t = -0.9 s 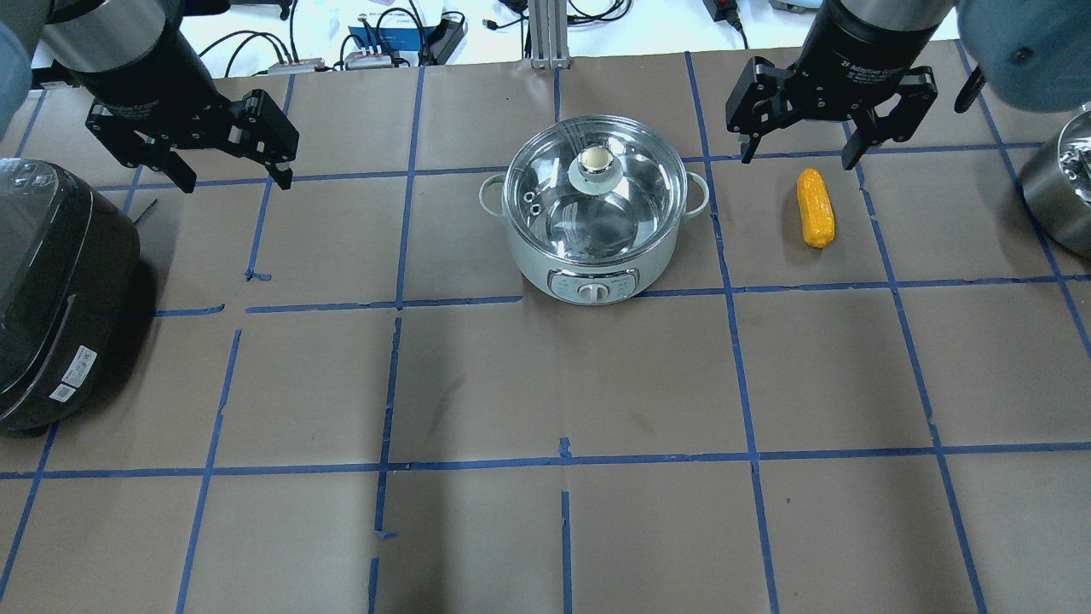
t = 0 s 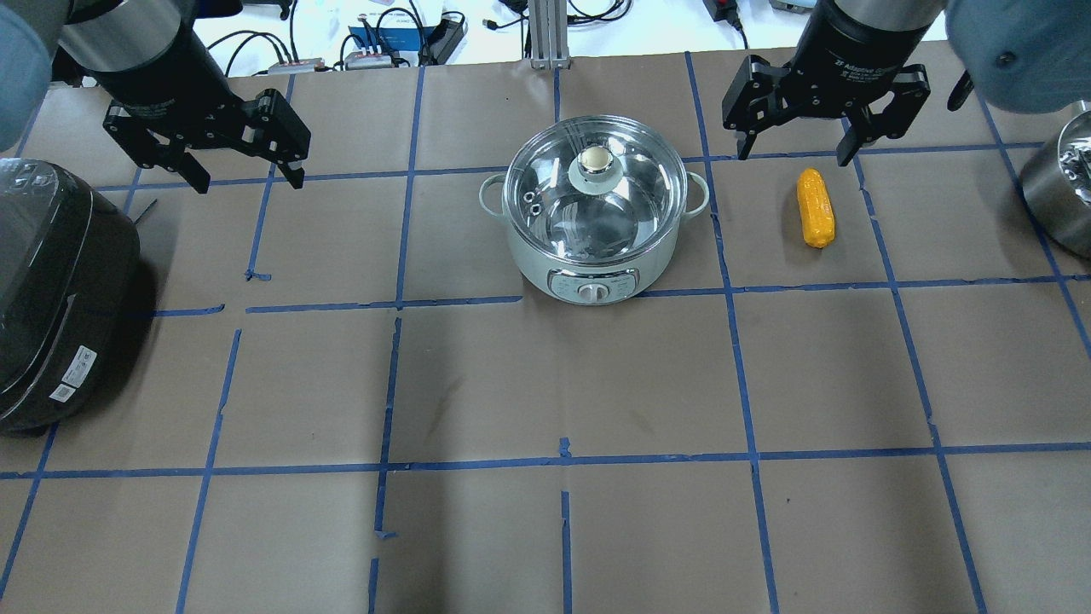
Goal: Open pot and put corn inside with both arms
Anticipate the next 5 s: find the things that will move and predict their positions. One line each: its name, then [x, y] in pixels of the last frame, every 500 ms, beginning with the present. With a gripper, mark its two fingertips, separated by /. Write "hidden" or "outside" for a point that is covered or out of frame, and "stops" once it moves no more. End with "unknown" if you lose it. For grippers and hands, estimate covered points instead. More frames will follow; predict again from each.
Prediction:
glass pot lid: [595, 188] [595, 188] [595, 188] [595, 188] [595, 188] [602, 176] [602, 163] [480, 138] [334, 150] [319, 189] [324, 222]
yellow corn cob: [815, 206] [815, 206] [815, 206] [815, 206] [815, 206] [821, 186] [819, 167] [720, 161] [614, 183] [607, 199] [615, 206]
robot's left gripper: [215, 187]/[301, 182] [365, 177]/[445, 166] [511, 177]/[582, 164] [566, 173]/[633, 159] [577, 171]/[640, 157] [591, 163]/[628, 156] [573, 131]/[612, 124] [419, 98]/[458, 97] [296, 119]/[330, 121] [301, 186]/[329, 187] [304, 203]/[330, 204]
robot's right gripper: [745, 152]/[836, 158] [765, 139]/[856, 146] [846, 129]/[926, 137] [811, 149]/[873, 155] [786, 191]/[837, 197] [795, 201]/[820, 204] [793, 159]/[797, 160] [671, 154]/[675, 154] [607, 179]/[610, 179] [597, 196]/[611, 196] [583, 166]/[642, 165]

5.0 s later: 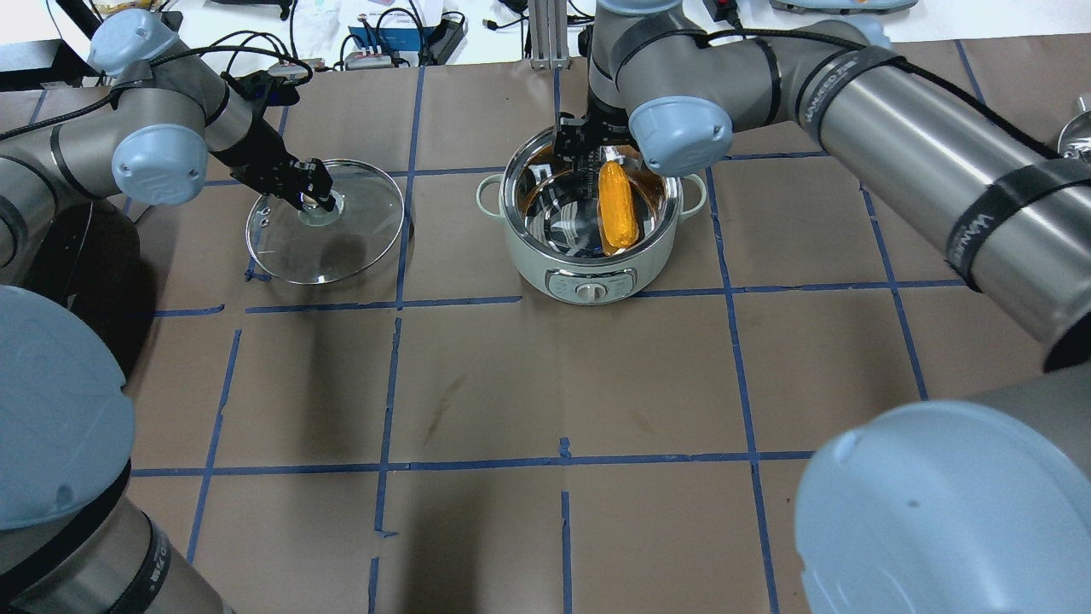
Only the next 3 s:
robot's left gripper: [304, 203]/[330, 204] [289, 199]/[337, 201] [323, 183]/[377, 178] [339, 140]/[405, 139] [294, 143]/[374, 145] [269, 159]/[354, 163] [261, 163]/[346, 167]
robot's right gripper: [583, 166]/[642, 165] [657, 129]/[735, 131] [705, 144]/[785, 145] [729, 142]/[814, 146] stops

